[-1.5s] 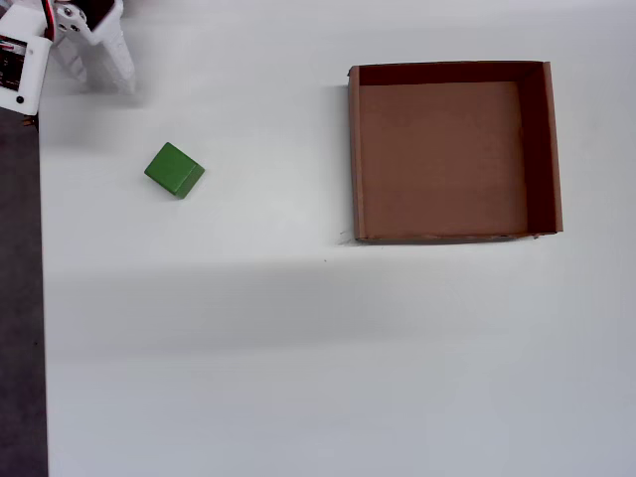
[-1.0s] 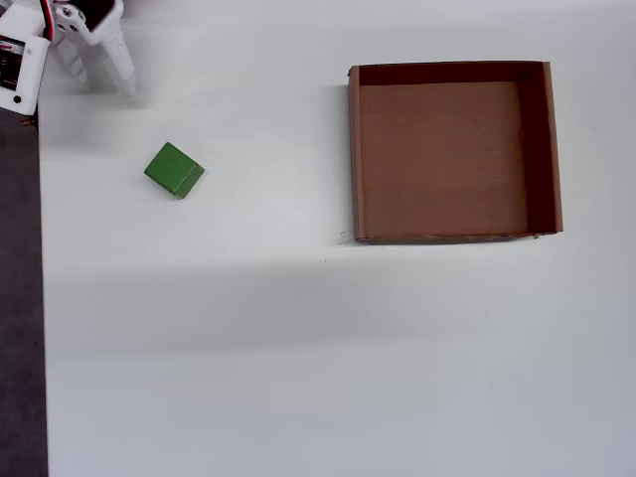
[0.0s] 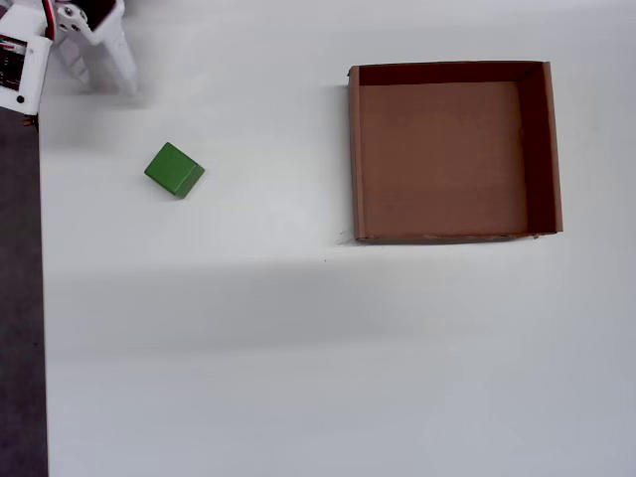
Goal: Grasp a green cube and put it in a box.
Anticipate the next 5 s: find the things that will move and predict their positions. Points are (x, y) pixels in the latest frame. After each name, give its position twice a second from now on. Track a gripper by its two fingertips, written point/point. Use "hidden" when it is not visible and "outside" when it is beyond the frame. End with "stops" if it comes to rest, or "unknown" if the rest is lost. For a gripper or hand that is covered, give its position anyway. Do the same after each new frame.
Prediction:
gripper: (91, 76)/(106, 86) (106, 87)/(123, 95) (114, 125)/(134, 129) (116, 142)/(137, 143) (120, 164)/(143, 163) (131, 152)/(170, 147) (138, 167)/(175, 160) (97, 186)/(135, 178) (135, 246)/(171, 232) (156, 230)/(191, 214) (158, 216)/(191, 201)

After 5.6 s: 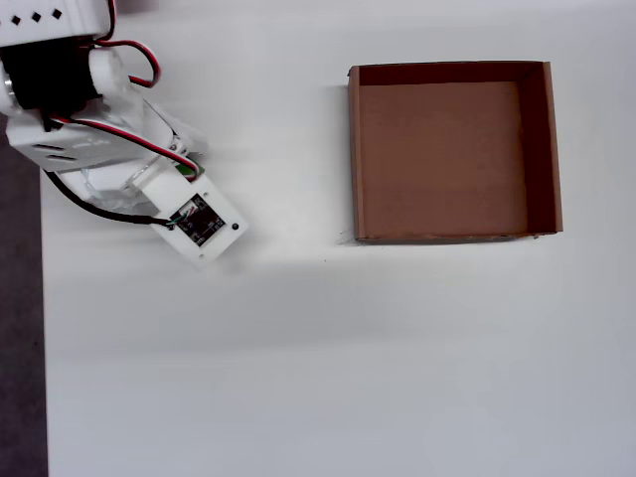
green cube: (174, 170) (174, 170) (172, 170) (172, 167) (174, 159) (207, 122) (258, 95) (323, 92) hidden hidden hidden
gripper: (160, 215)/(194, 199) (161, 214)/(183, 204) (162, 212)/(177, 205) (164, 207)/(176, 201) (166, 206)/(178, 200) (189, 166)/(201, 160) (248, 118)/(261, 110) (308, 108)/(320, 99) (368, 122)/(380, 113) (400, 108)/(411, 99) (409, 127)/(420, 118)

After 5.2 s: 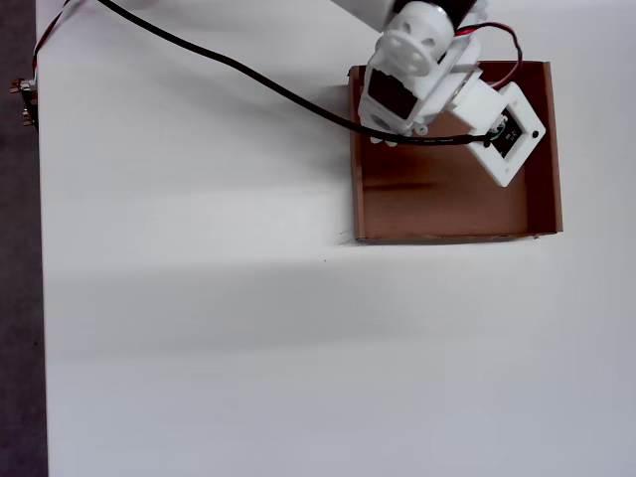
gripper: (408, 130)/(419, 121) (406, 135)/(416, 127) (399, 137)/(410, 129) (401, 140)/(415, 129) (371, 148)/(392, 137) (136, 113)/(159, 115) (87, 69)/(105, 78) (92, 77)/(107, 86) stops

